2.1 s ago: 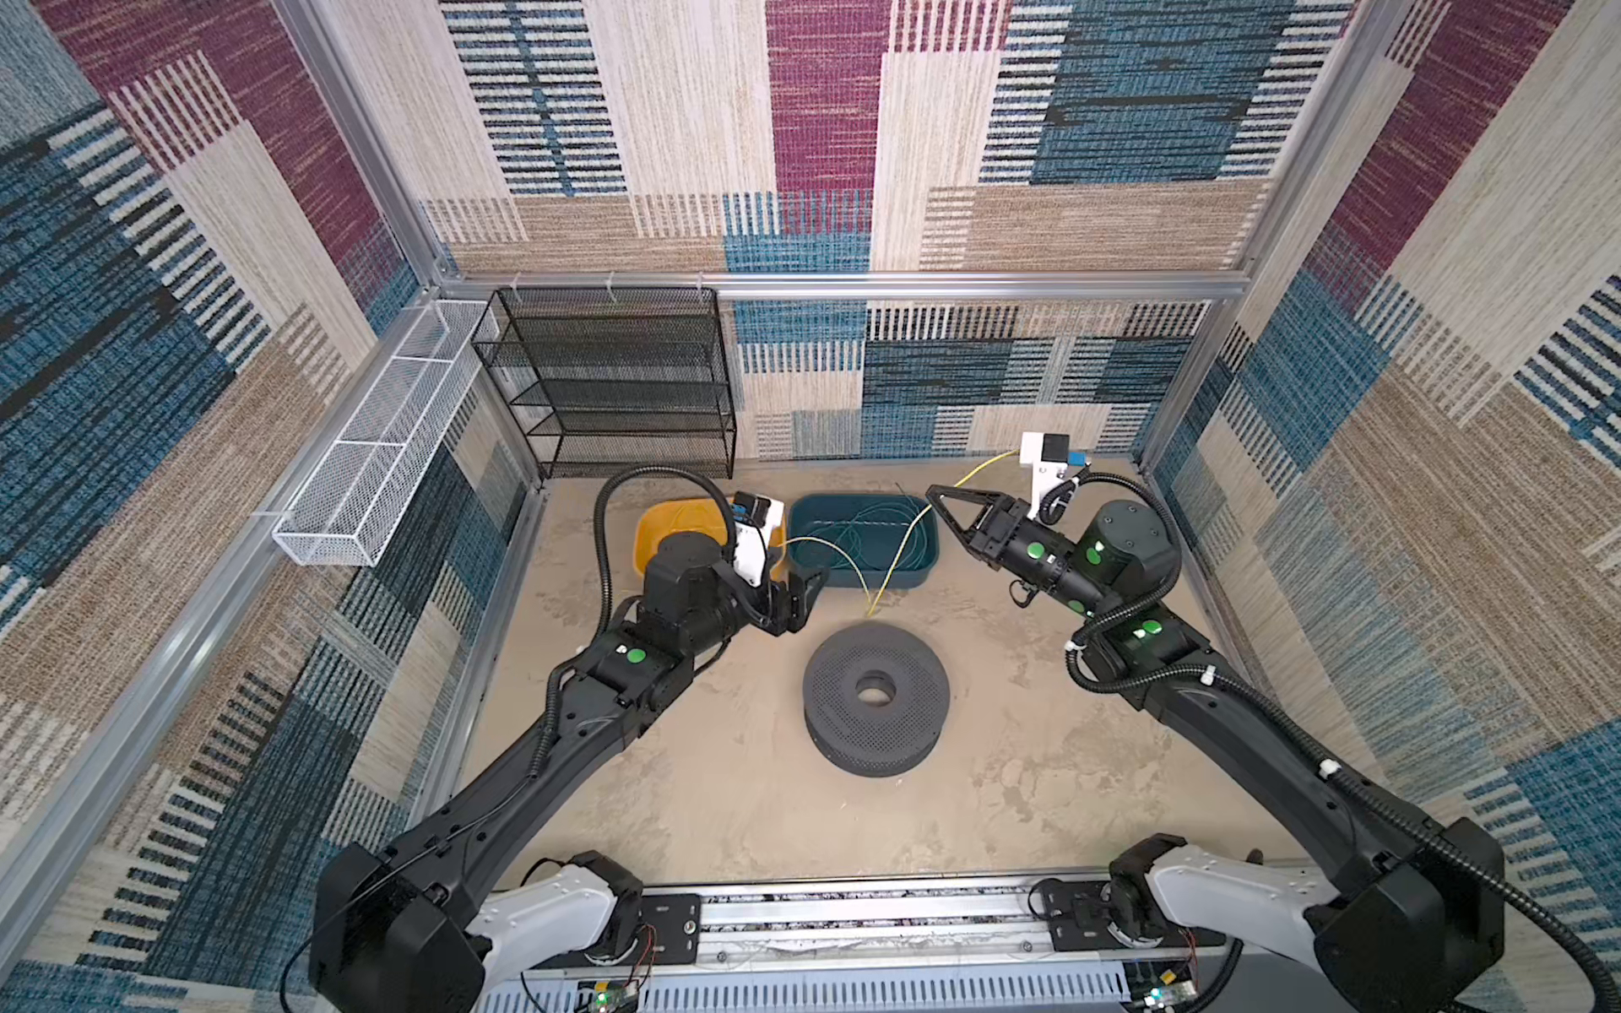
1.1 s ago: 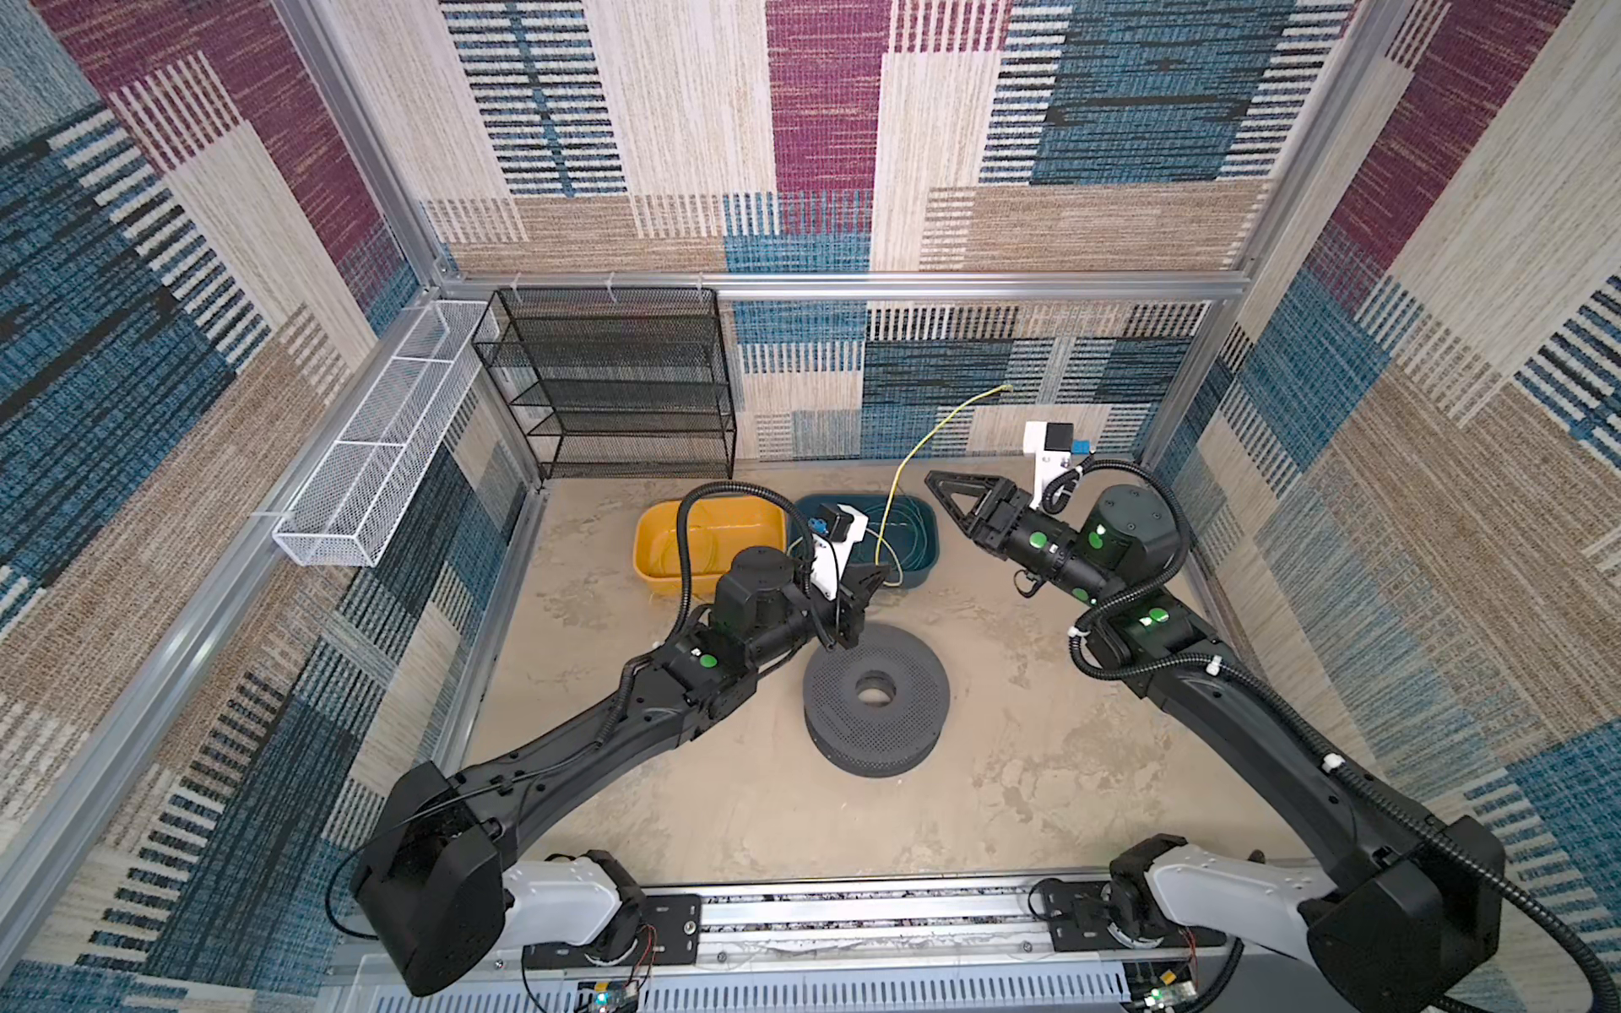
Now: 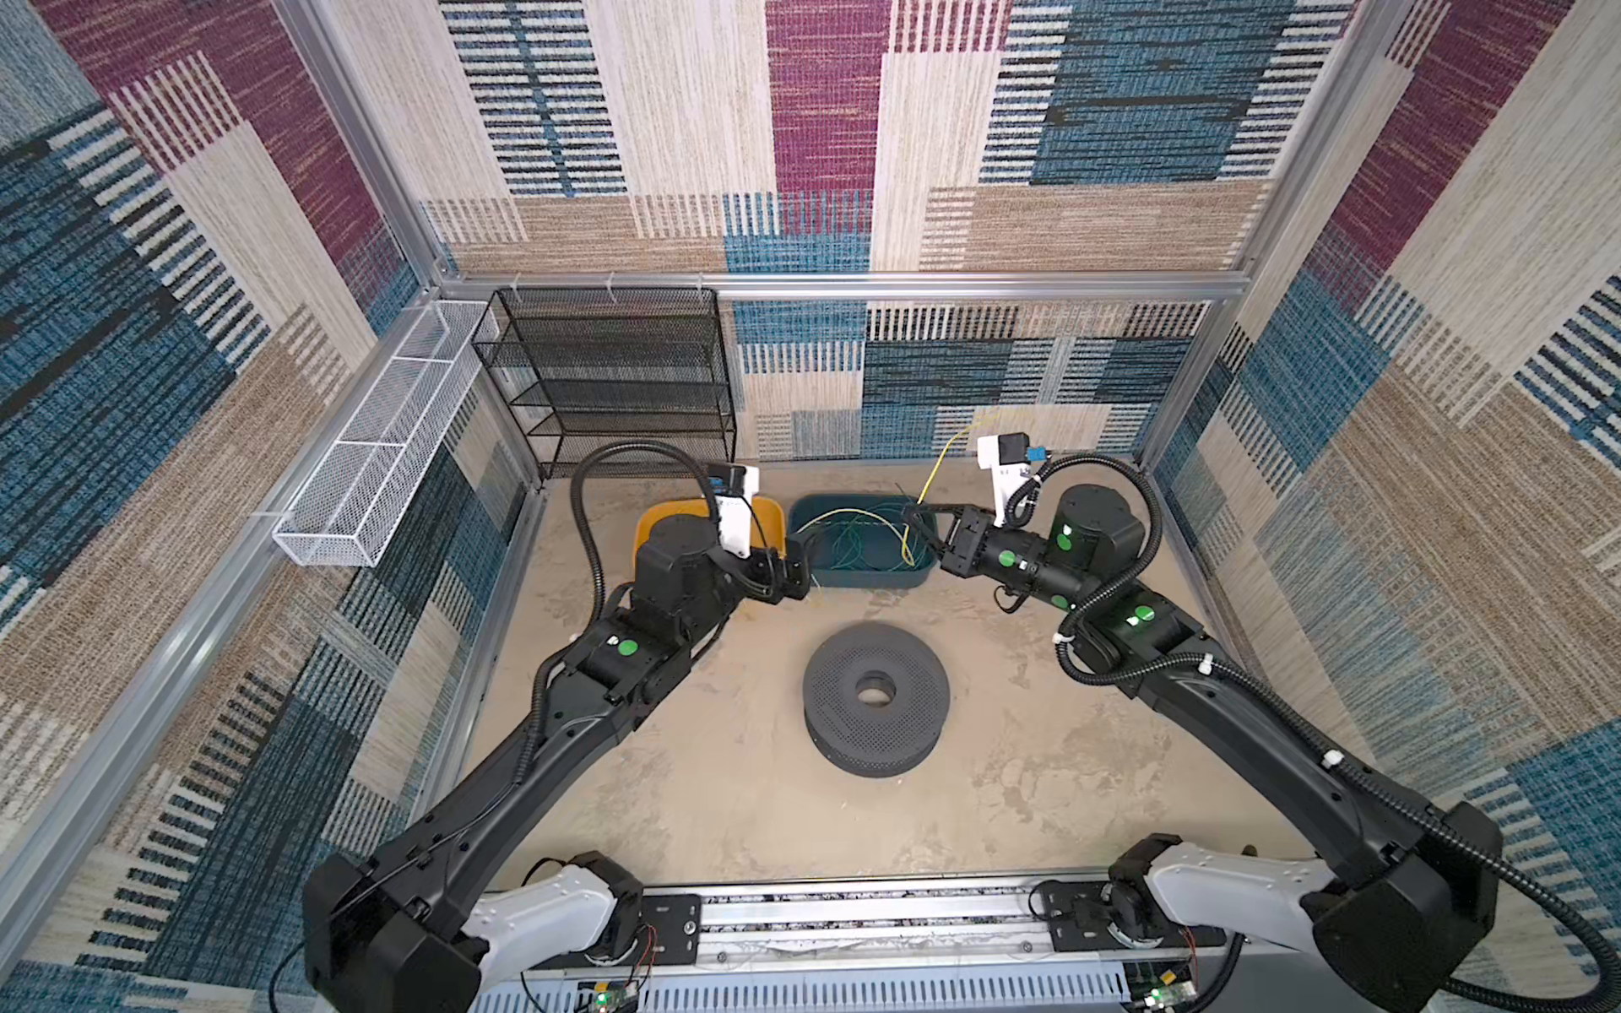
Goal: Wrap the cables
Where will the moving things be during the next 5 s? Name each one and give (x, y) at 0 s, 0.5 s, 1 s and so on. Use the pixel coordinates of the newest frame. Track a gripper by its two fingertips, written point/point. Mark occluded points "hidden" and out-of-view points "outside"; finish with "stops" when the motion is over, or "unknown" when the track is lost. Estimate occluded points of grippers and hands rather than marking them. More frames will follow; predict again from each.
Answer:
yellow cable: (909, 527) (914, 527) (939, 483) (977, 501) (991, 566) (1021, 562) (1048, 546) (1097, 553) (1142, 502) (1097, 500) (1093, 499)
robot's left gripper: (757, 520)/(824, 535) (756, 558)/(801, 560) (792, 568)/(794, 568) (799, 591)/(800, 592) (841, 574)/(843, 574) (882, 552)/(884, 553) (870, 551)/(872, 552) (899, 563)/(901, 564) (902, 560)/(904, 561) (758, 543)/(811, 549) (788, 565)/(831, 564)
robot's right gripper: (902, 511)/(903, 511) (909, 517)/(909, 517) (976, 433)/(977, 434) (1030, 387)/(1030, 388) (1036, 451)/(1052, 482) (1022, 471)/(1038, 492) (962, 491)/(975, 508) (905, 512)/(913, 532) (902, 517)/(902, 518) stops

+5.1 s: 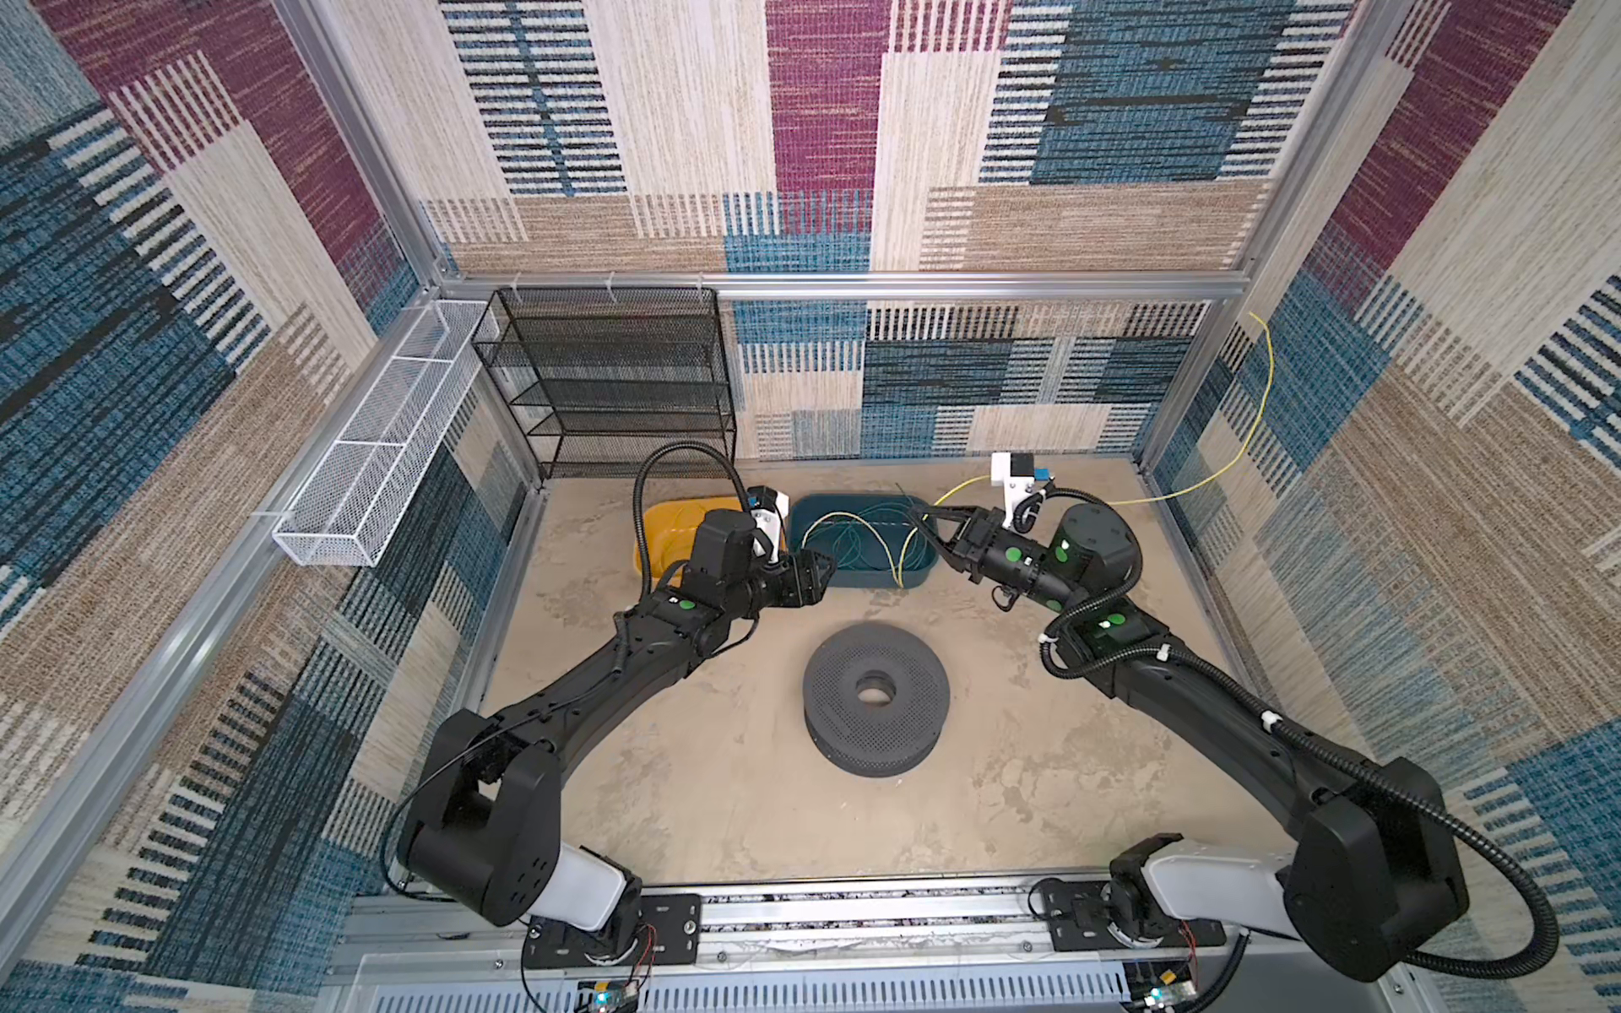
yellow cable: (1094, 499) (1119, 458) (1109, 395) (1038, 418) (991, 501) (988, 516) (997, 502) (992, 497) (974, 501) (970, 490) (966, 479)
robot's left gripper: (798, 565)/(836, 564) (814, 575)/(817, 575) (796, 618)/(798, 618) (798, 634)/(800, 634) (807, 620)/(809, 621) (820, 588)/(822, 588) (847, 583)/(849, 583) (852, 584)/(857, 585) (713, 531)/(763, 533) (777, 557)/(801, 561) (783, 573)/(786, 574)
robot's right gripper: (910, 511)/(910, 512) (951, 471)/(951, 472) (1018, 386)/(1019, 387) (962, 390)/(962, 391) (964, 448)/(969, 476) (965, 493)/(975, 527) (862, 542)/(874, 558) (841, 556)/(842, 557) (855, 558)/(855, 559) stops

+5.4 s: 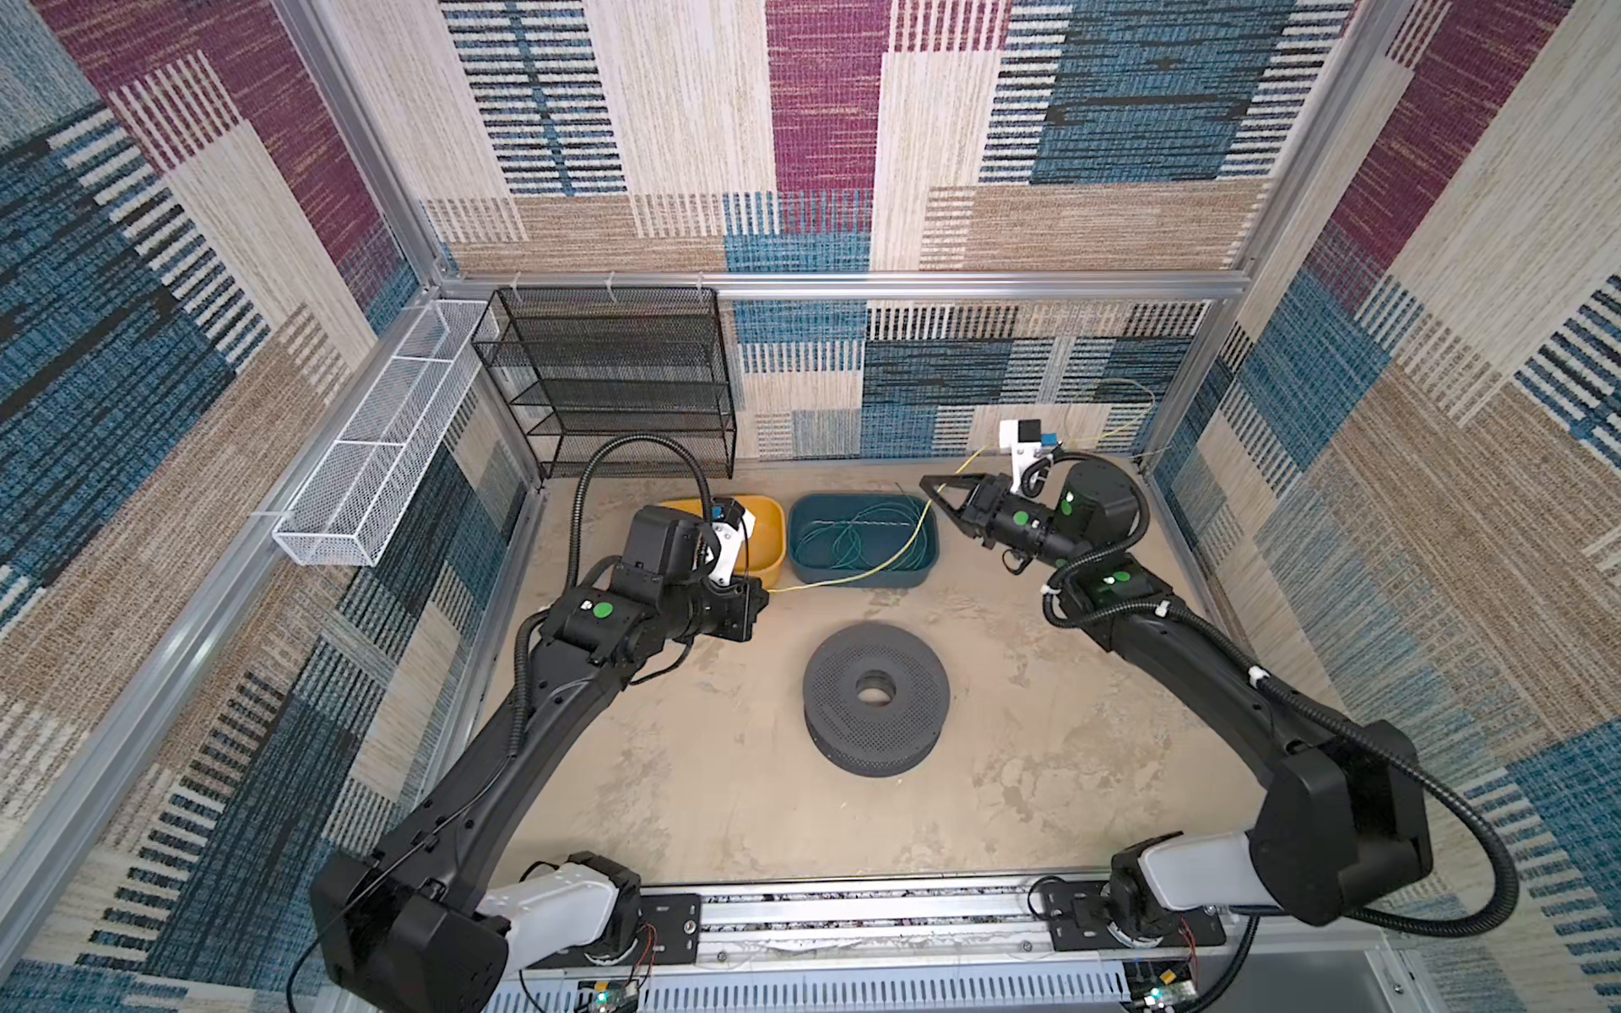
yellow cable: (963, 471) (975, 428) (983, 466) (1077, 512) (1049, 457) (1048, 444) (1043, 429) (1051, 438) (1064, 454) (1074, 469) (1076, 469)
robot's left gripper: (764, 599)/(766, 600) (786, 596)/(788, 597) (828, 640)/(829, 640) (820, 603)/(822, 604) (819, 593)/(820, 593) (817, 588)/(818, 588) (828, 601)/(830, 601) (826, 624)/(842, 628) (758, 678)/(802, 677) (807, 681)/(836, 674) (812, 671)/(838, 666)
robot's right gripper: (924, 480)/(924, 481) (946, 430)/(946, 431) (969, 428)/(970, 433) (979, 514)/(996, 548) (962, 538)/(980, 562) (853, 584)/(870, 599) (831, 572)/(835, 577) (840, 574)/(840, 575) (857, 582)/(858, 582) (881, 609)/(882, 610) (886, 607)/(887, 608)

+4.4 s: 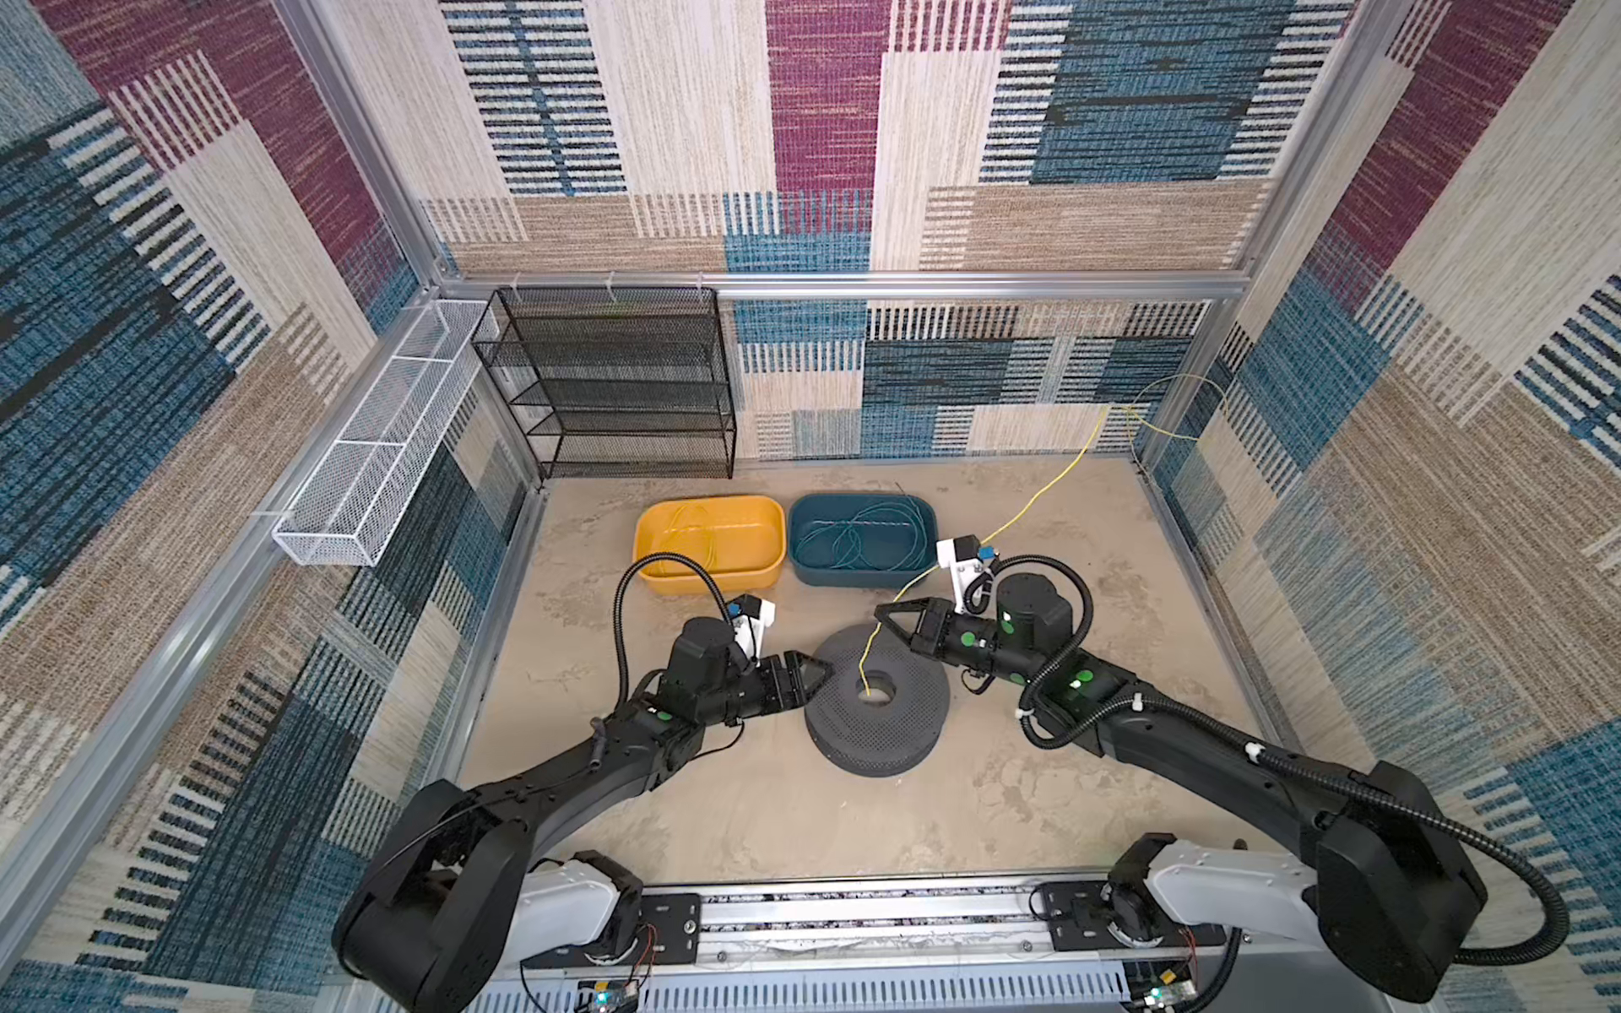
yellow cable: (1074, 466) (1077, 469) (1074, 469) (1083, 476) (1092, 484) (1099, 484) (1107, 484) (1099, 479) (1092, 474) (1084, 469) (1031, 446)
dark grey spool: (876, 696) (876, 696) (876, 696) (885, 691) (869, 671) (842, 648) (816, 626) (810, 636) (804, 647) (798, 658) (805, 679)
robot's left gripper: (802, 678)/(833, 670) (815, 678)/(839, 672) (789, 690)/(820, 684) (819, 694)/(833, 689) (830, 654)/(832, 653) (794, 624)/(797, 624) (823, 628)/(826, 628) (830, 624)/(833, 624) (829, 600)/(876, 603) (743, 666)/(791, 674) (780, 694)/(803, 700)
robot's right gripper: (877, 611)/(878, 611) (885, 608)/(887, 608) (886, 608)/(887, 609) (894, 610)/(895, 610) (908, 603)/(909, 604) (917, 587)/(919, 588) (930, 581)/(931, 581) (931, 581)/(932, 582) (930, 582)/(931, 582) (907, 577)/(908, 578) (824, 571)/(824, 571)

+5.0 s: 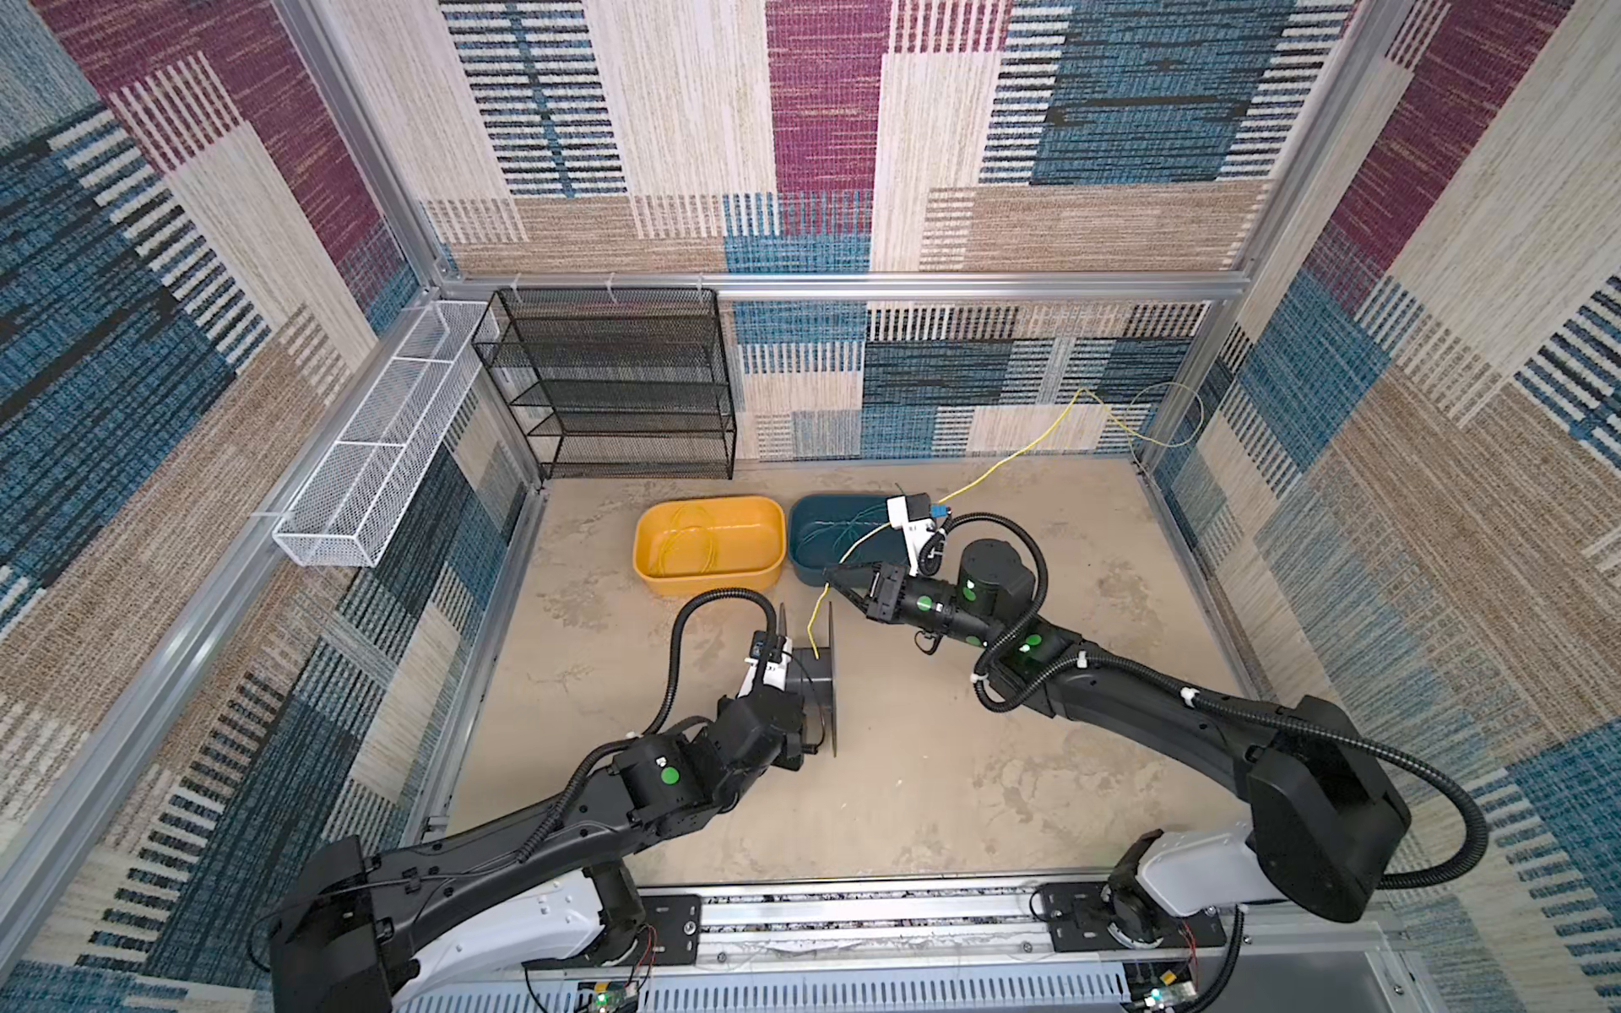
yellow cable: (1031, 446) (1008, 443) (1003, 446) (1003, 451) (1009, 456) (1014, 463) (1010, 465) (1006, 466) (1025, 499) (1033, 551) (1011, 574)
dark grey spool: (805, 679) (813, 676) (813, 681) (810, 689) (807, 694) (804, 694) (809, 694) (804, 701) (799, 705) (786, 688) (748, 653)
robot's left gripper: (780, 694)/(803, 700) (781, 685)/(812, 696) (764, 668)/(809, 683) (786, 644)/(811, 647) (778, 661)/(800, 663) (779, 661)/(807, 663) (783, 661)/(789, 662) (775, 671)/(779, 671) (783, 674)/(787, 676) (767, 631)/(771, 632) (724, 611)/(728, 612)
robot's right gripper: (824, 571)/(824, 571) (801, 577)/(802, 577) (802, 588)/(803, 588) (797, 598)/(798, 598) (799, 602)/(800, 602) (800, 604)/(801, 604) (795, 609)/(796, 609) (793, 617)/(793, 617) (796, 603)/(801, 605) (824, 582)/(849, 586) (920, 548)/(958, 543)

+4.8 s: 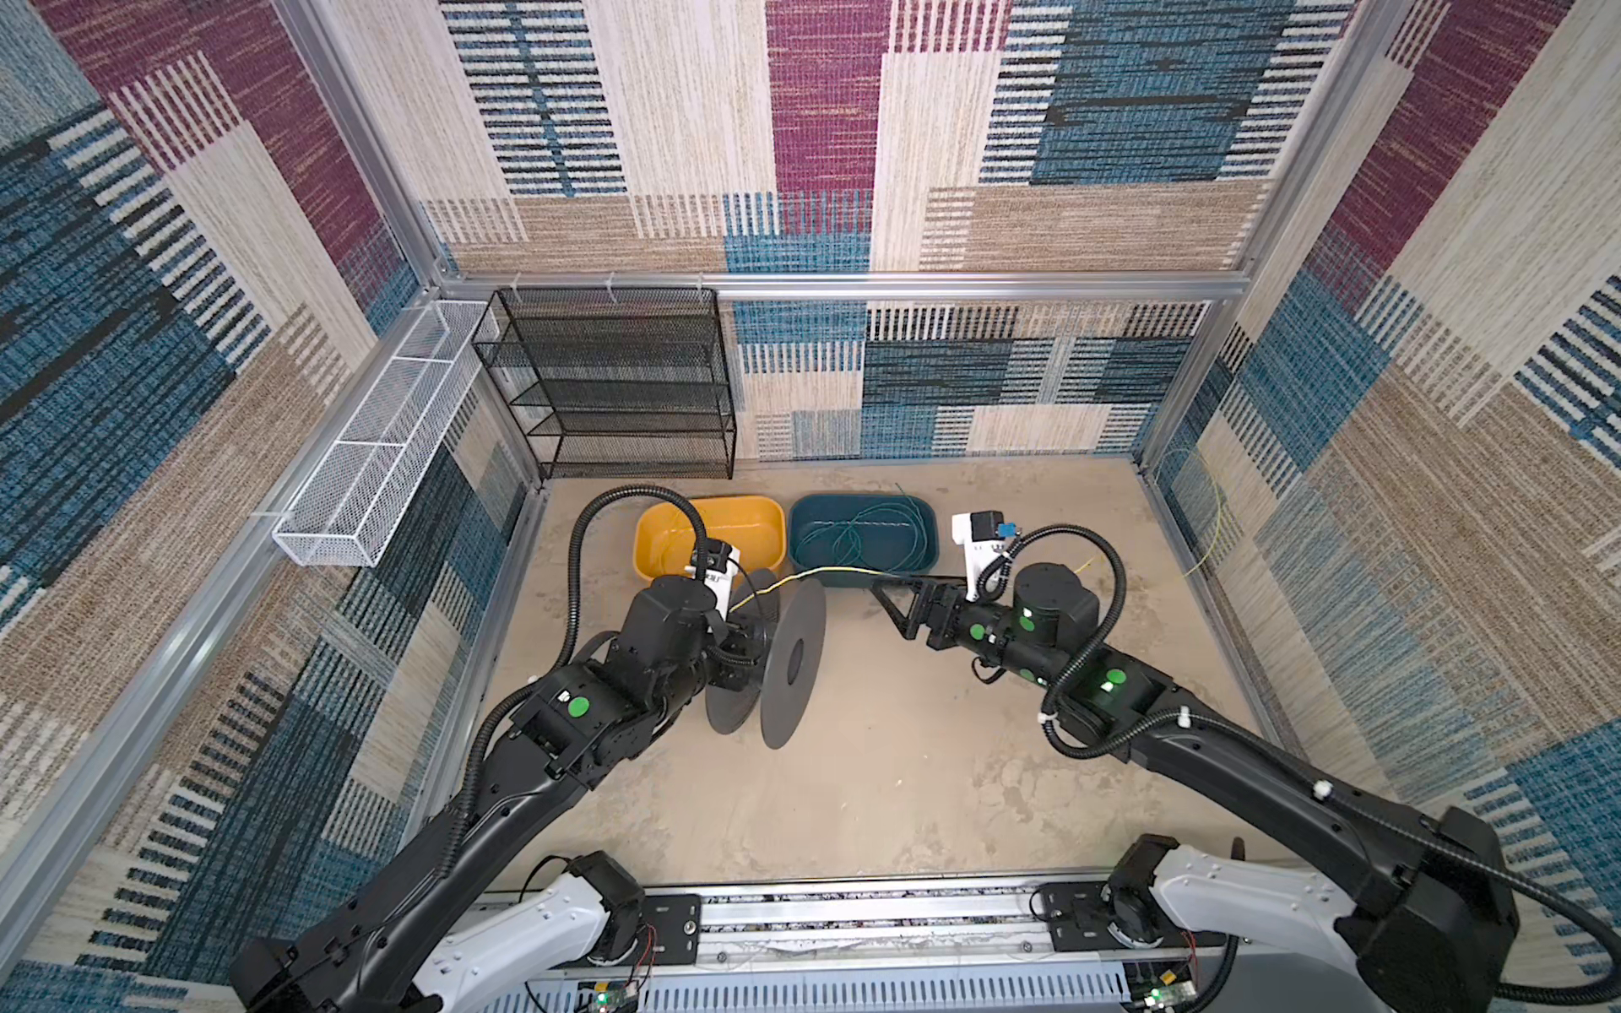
yellow cable: (1018, 582) (1000, 562) (983, 537) (934, 476) (916, 490) (902, 474) (883, 464) (874, 462) (873, 457) (865, 446) (858, 436)
dark grey spool: (765, 661) (722, 641) (709, 620) (694, 610) (671, 612) (664, 599) (655, 591) (658, 587) (664, 585) (668, 575) (685, 566)
robot's left gripper: (740, 618)/(744, 619) (693, 601)/(698, 602) (682, 584)/(686, 585) (663, 570)/(668, 570) (639, 578)/(644, 578) (633, 562)/(637, 562) (617, 556)/(621, 555) (623, 554)/(627, 554) (626, 550)/(631, 549) (625, 547)/(629, 547) (646, 503)/(650, 503)
robot's right gripper: (874, 581)/(909, 579) (915, 536)/(957, 523) (878, 632)/(918, 608) (891, 667)/(907, 654) (982, 545)/(1018, 537) (1039, 511)/(1101, 486) (1053, 472)/(1107, 448) (1041, 478)/(1097, 453) (1024, 501)/(1072, 472) (1048, 473)/(1048, 473) (1017, 498)/(1019, 498)

